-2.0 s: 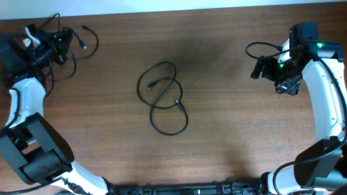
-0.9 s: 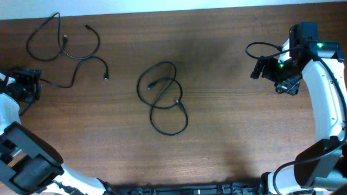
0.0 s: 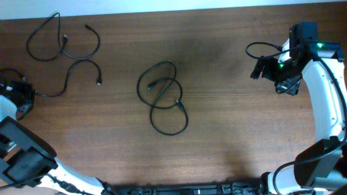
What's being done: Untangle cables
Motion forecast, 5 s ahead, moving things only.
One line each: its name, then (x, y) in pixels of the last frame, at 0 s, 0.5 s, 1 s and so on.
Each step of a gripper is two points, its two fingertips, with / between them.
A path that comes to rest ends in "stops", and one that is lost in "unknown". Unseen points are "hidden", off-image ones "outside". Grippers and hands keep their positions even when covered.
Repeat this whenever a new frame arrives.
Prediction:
long looped black cable: (163, 97) (163, 97) (163, 97) (163, 97) (164, 96) (166, 92) (167, 89) (130, 66) (70, 73) (62, 90) (53, 108)
robot's left gripper: (33, 90)/(33, 90) (24, 95)/(29, 77) (48, 57)/(52, 38) (150, 68)/(170, 81) (157, 91)/(172, 104) (162, 100)/(172, 112) (169, 95)/(169, 95) (92, 52)/(92, 52) (48, 65)/(48, 65) outside outside

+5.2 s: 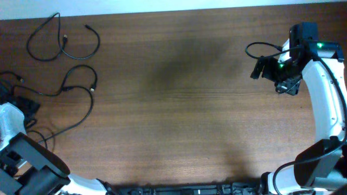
long looped black cable: (50, 115) (47, 122) (46, 123) (42, 135) (38, 144) (36, 148) (36, 148) (36, 148) (35, 141) (34, 132) (34, 132)
robot's left gripper: (21, 122)/(30, 108) (80, 95)/(93, 87) (79, 92)/(82, 89) (75, 114)/(75, 114) (32, 122)/(35, 100) (30, 179)/(23, 155) (37, 176)/(31, 164) (35, 173)/(32, 165) (29, 151)/(29, 151) (30, 158)/(30, 148) (34, 88)/(44, 68)

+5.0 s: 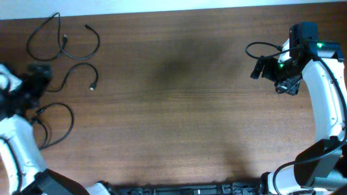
robot's left gripper: (34, 88)/(44, 68) (69, 65)/(105, 73) (108, 68)/(139, 85) (108, 68)/(139, 84) (108, 68)/(139, 84) (108, 68)/(139, 84) (108, 68)/(139, 84) (108, 68)/(139, 84) (108, 68)/(139, 84) (100, 99)/(132, 108) (105, 106)/(135, 117)
robot's right gripper: (251, 76)/(276, 87) (251, 76)/(276, 87) (253, 92)/(279, 98) (259, 141)/(288, 140) (256, 115)/(285, 112) (246, 106)/(275, 101) (243, 108)/(271, 103) stops

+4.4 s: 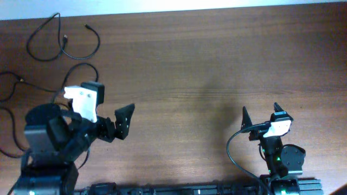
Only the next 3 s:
robot's left gripper: (104, 90)/(135, 100) (103, 105)/(134, 116) (106, 106)/(136, 116) (84, 116)/(114, 112) stops

